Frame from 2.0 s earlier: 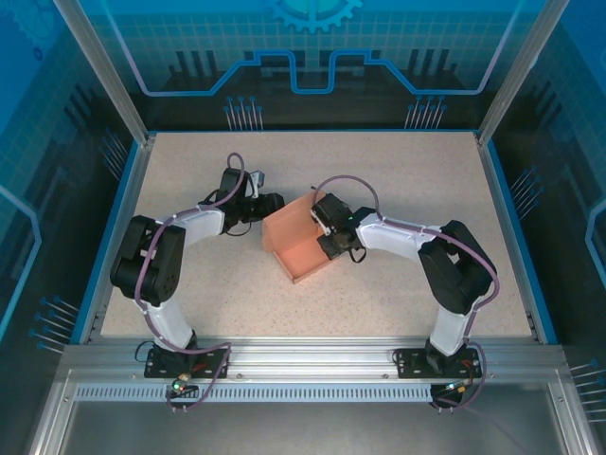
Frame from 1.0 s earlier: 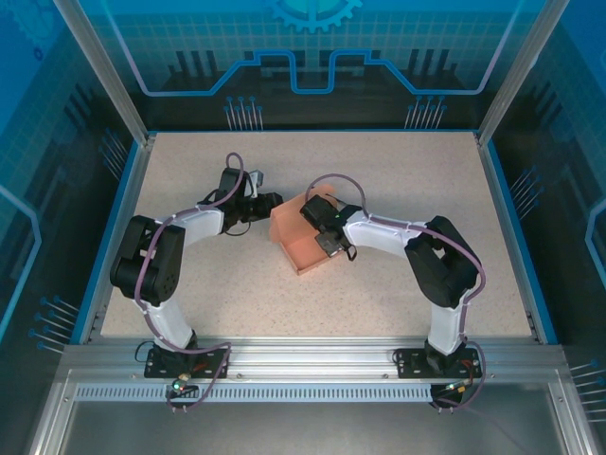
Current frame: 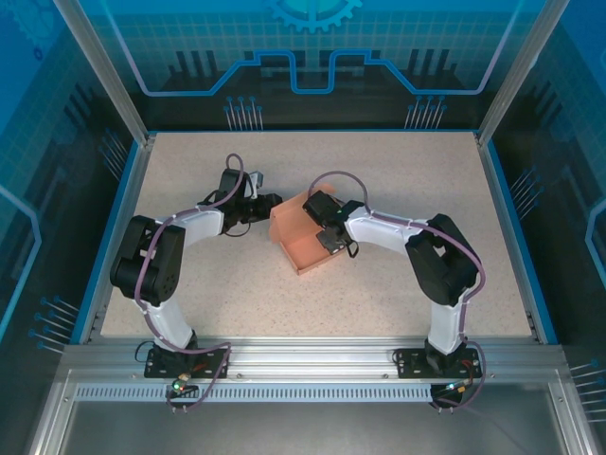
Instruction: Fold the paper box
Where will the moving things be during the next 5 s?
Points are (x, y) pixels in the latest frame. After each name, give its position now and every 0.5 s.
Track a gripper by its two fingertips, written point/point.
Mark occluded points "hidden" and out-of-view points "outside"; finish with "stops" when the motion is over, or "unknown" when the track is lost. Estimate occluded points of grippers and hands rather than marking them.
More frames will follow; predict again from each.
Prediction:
robot's left gripper: (268, 210)/(281, 206) (268, 210)/(281, 206) (268, 210)/(281, 206) (268, 210)/(281, 206) (267, 209)/(281, 205) (252, 209)/(267, 205) (247, 210)/(262, 205) (236, 209)/(253, 203) (219, 203)/(242, 194) (216, 207)/(239, 197) (217, 208)/(240, 198)
robot's right gripper: (338, 239)/(341, 238) (343, 238)/(345, 237) (344, 237)/(345, 236) (341, 244)/(347, 239) (340, 244)/(350, 236) (343, 241)/(358, 236) (326, 244)/(340, 241) (321, 242)/(334, 238) (348, 209)/(365, 204) (346, 198)/(360, 193) (331, 198)/(342, 193)

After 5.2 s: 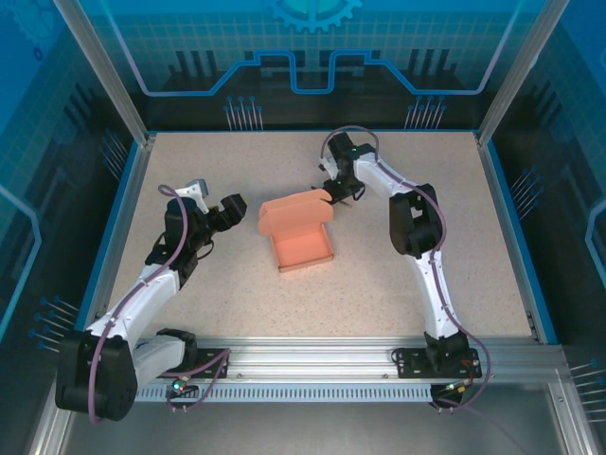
thin black and clear pen: (330, 196) (339, 194) (347, 191) (351, 191) (346, 195) (330, 208) (311, 224) (300, 237) (301, 242) (302, 248) (302, 248)
robot's left gripper: (217, 208)/(240, 198) (217, 208)/(240, 198) (219, 208)/(242, 199) (223, 213)/(245, 204) (239, 219)/(256, 214) (253, 235)/(267, 233) (248, 241)/(264, 239) (241, 240)/(259, 238) stops
robot's right gripper: (331, 200)/(341, 195) (331, 199)/(337, 196) (340, 199)/(343, 198) (360, 189)/(363, 187) (356, 196)/(359, 194) (325, 222)/(327, 219) (312, 234)/(312, 230) (304, 243)/(305, 240) (305, 248)/(306, 245) (306, 251)/(307, 243) (317, 226)/(325, 213)

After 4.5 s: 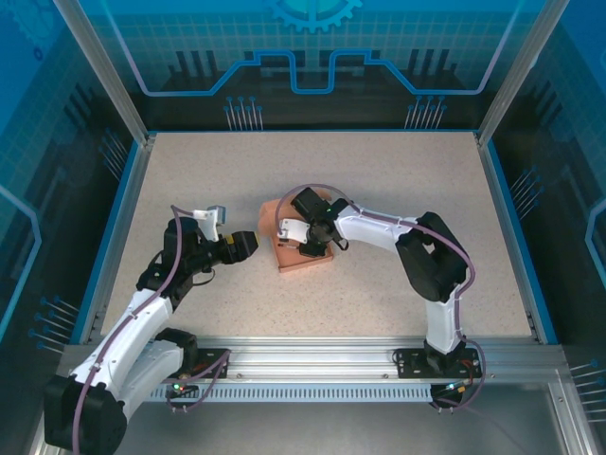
robot's left gripper: (239, 239)/(257, 237) (238, 236)/(257, 234) (228, 229)/(254, 223) (226, 225)/(252, 219) (234, 226)/(259, 223) (239, 225)/(261, 224) (244, 224)/(265, 225) (250, 220)/(266, 222) (259, 221)/(269, 223) stops
robot's right gripper: (306, 251)/(307, 244) (317, 227)/(324, 214) (335, 204)/(358, 188) (334, 205)/(359, 190) (328, 216)/(344, 204) (325, 211)/(332, 204) (323, 209)/(327, 205) stops

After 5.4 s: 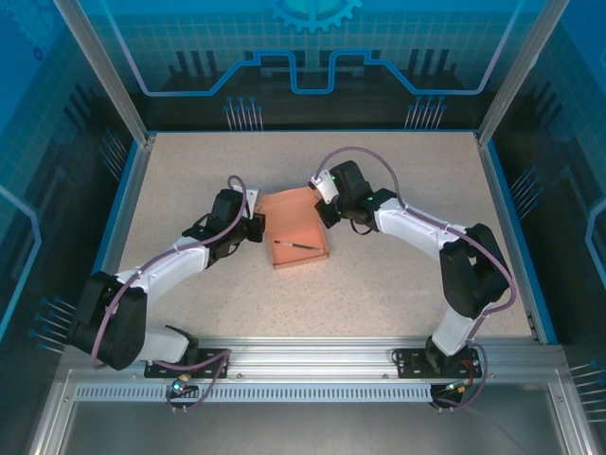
salmon-pink paper box: (293, 227) (291, 222) (293, 217) (296, 217) (299, 220) (301, 224) (299, 230) (298, 234) (298, 236) (298, 238) (297, 243)
robot's left gripper: (261, 220)/(262, 220) (259, 215)/(260, 215) (262, 210)/(262, 210) (263, 208)/(264, 208) (270, 212)/(270, 212) (272, 219)/(272, 219) (271, 225)/(271, 224) (269, 228)/(270, 227) (269, 229)/(270, 229) (268, 234)/(269, 234) (266, 238)/(267, 237)
robot's right gripper: (320, 207)/(320, 207) (316, 201)/(316, 201) (317, 197)/(318, 197) (317, 195)/(318, 195) (322, 200)/(323, 200) (325, 207)/(325, 207) (325, 215)/(326, 215) (324, 220)/(324, 220) (324, 221)/(324, 221) (324, 227)/(325, 227) (323, 234)/(324, 234)

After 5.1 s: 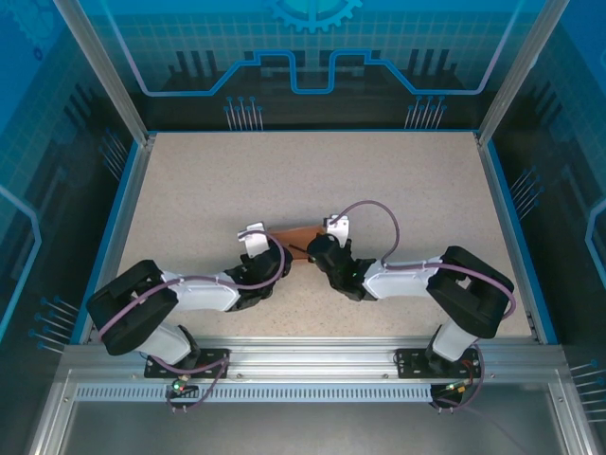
robot's left gripper: (264, 240)/(267, 239) (257, 245)/(268, 243) (253, 247)/(270, 244) (246, 249)/(271, 248) (245, 245)/(273, 248) (244, 214)/(270, 214) (283, 211)/(301, 213) (286, 225)/(302, 227) (285, 235)/(301, 236) stops
robot's right gripper: (324, 234)/(324, 234) (325, 237)/(325, 237) (327, 237)/(327, 237) (328, 237)/(328, 237) (327, 236)/(328, 236) (327, 236)/(327, 236) (327, 236)/(328, 236) (327, 235)/(328, 235) (330, 251)/(337, 249) (329, 251)/(343, 247) (330, 233)/(347, 230)

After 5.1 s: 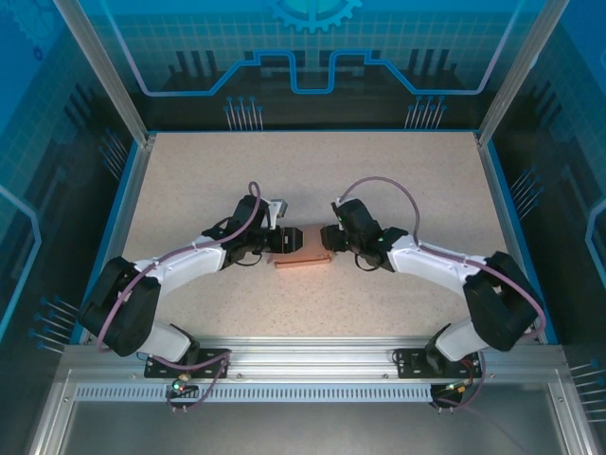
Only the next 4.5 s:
robot's left gripper: (286, 239)/(301, 239) (285, 244)/(301, 245) (286, 246)/(302, 247) (277, 223)/(298, 223) (278, 223)/(298, 221) (283, 245)/(301, 243) (282, 244)/(299, 243) (284, 246)/(296, 244) (286, 245)/(295, 244) (290, 244)/(299, 243)
robot's right gripper: (327, 233)/(343, 230) (322, 241)/(337, 237) (321, 241)/(336, 237) (328, 234)/(351, 226) (329, 244)/(357, 234) (337, 246)/(364, 241) (332, 257)/(347, 258) (328, 255)/(335, 257) (329, 250)/(330, 251) (331, 244)/(332, 245)

